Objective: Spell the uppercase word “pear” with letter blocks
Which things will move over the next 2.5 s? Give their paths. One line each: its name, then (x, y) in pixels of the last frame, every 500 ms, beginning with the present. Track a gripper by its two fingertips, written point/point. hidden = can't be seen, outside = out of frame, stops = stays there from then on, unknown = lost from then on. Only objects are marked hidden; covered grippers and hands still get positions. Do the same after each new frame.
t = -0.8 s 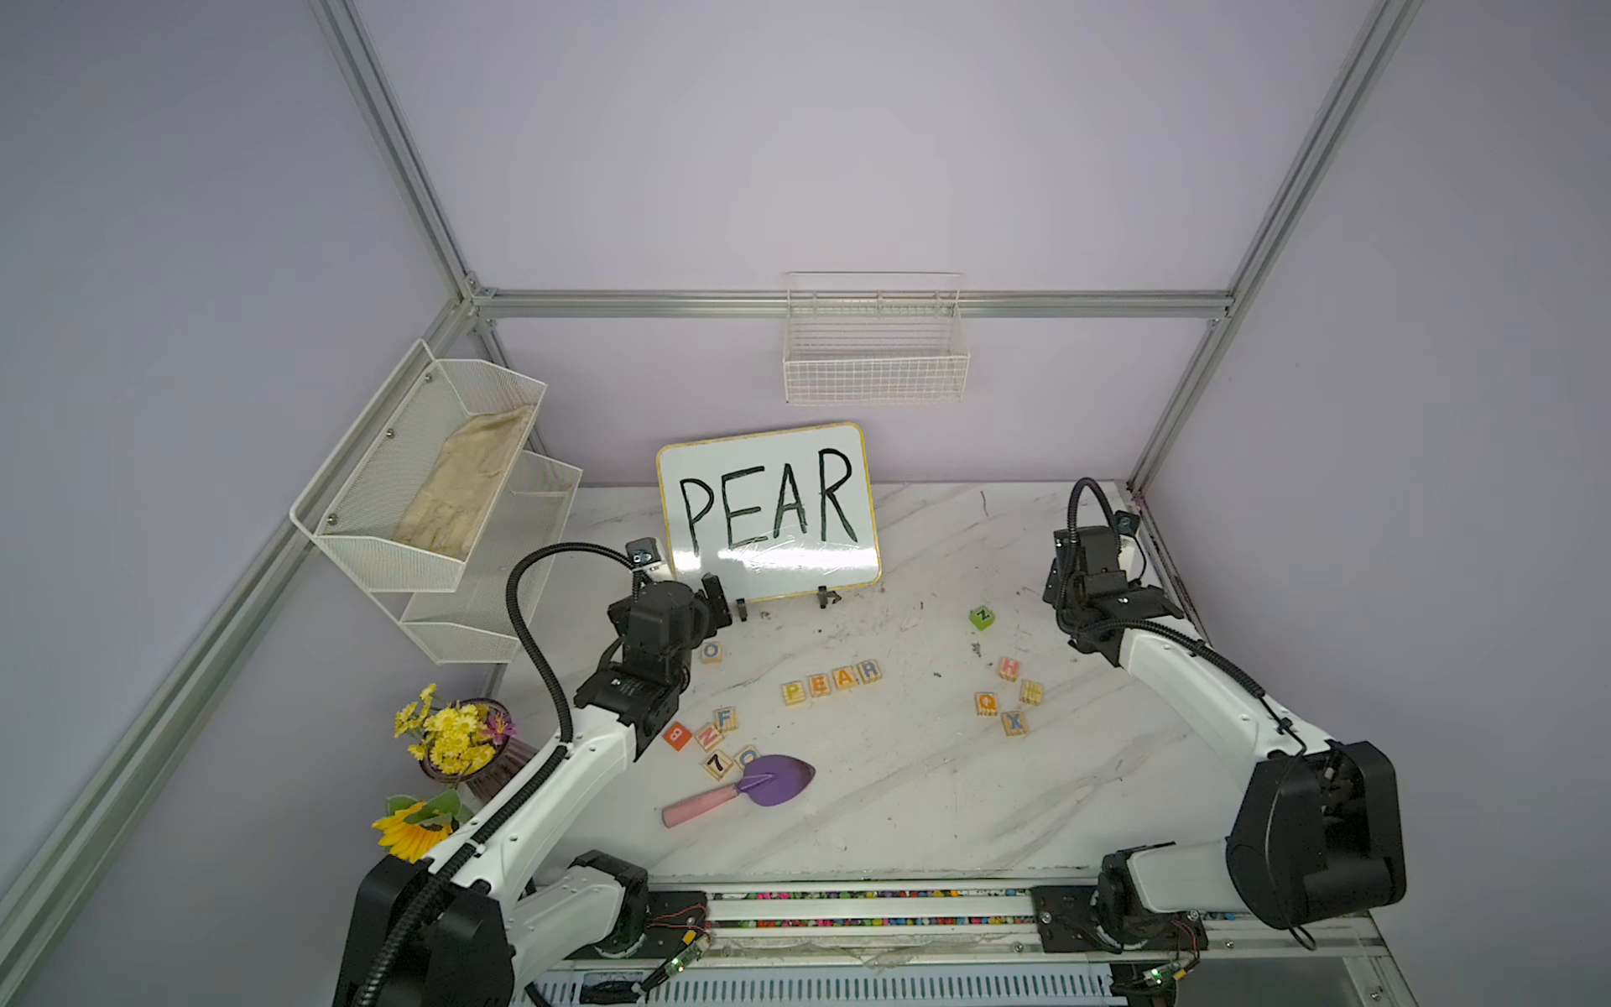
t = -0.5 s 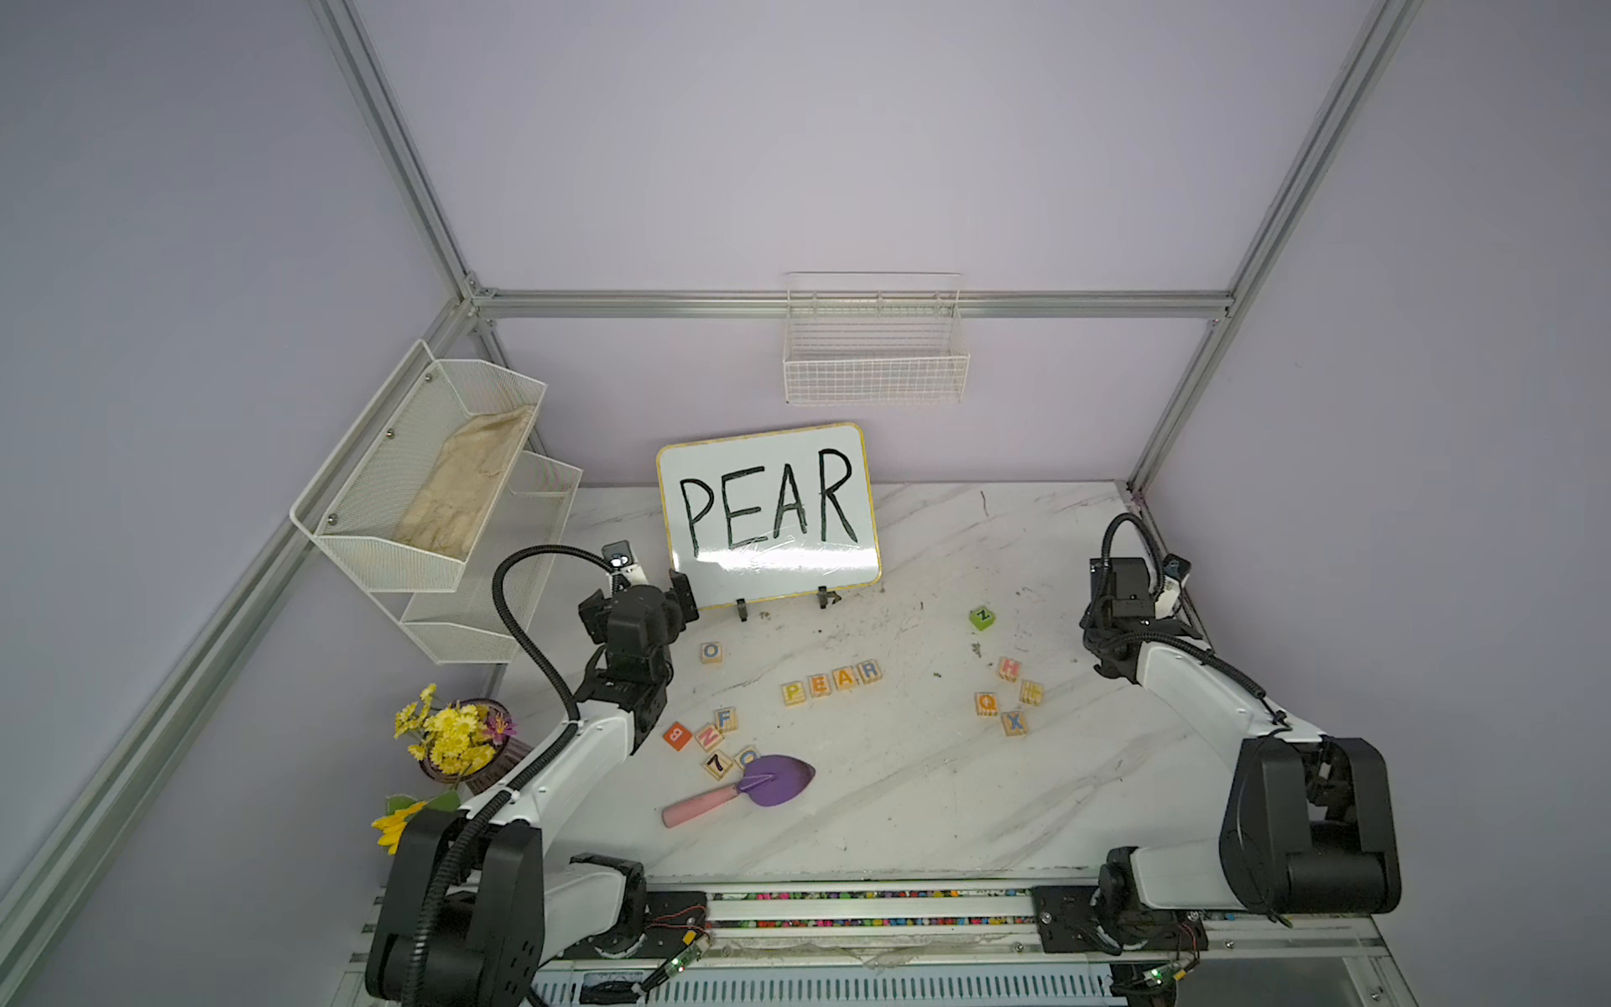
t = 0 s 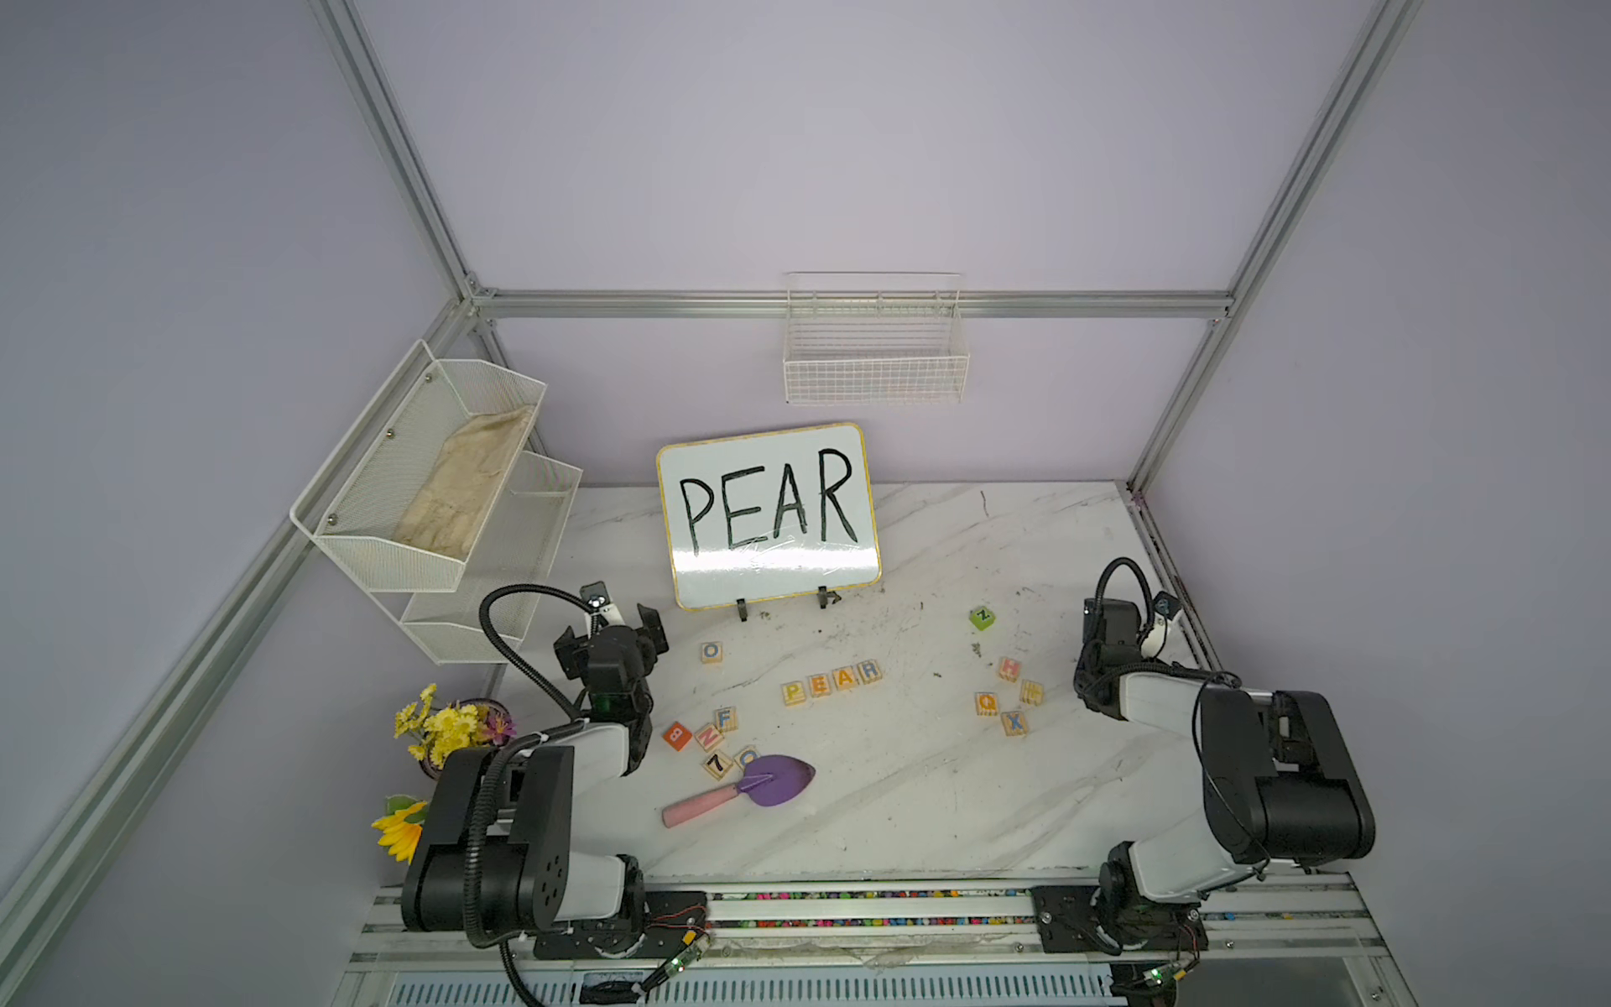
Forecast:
robot's left gripper: (574, 627)/(638, 607) (588, 622)/(651, 606) (609, 627)/(671, 620) stops
robot's right gripper: (1122, 638)/(1178, 673) (1103, 629)/(1162, 659) (1073, 626)/(1133, 643) (1053, 615)/(1113, 624) (1018, 629)/(1074, 632) (1011, 619)/(1067, 621)

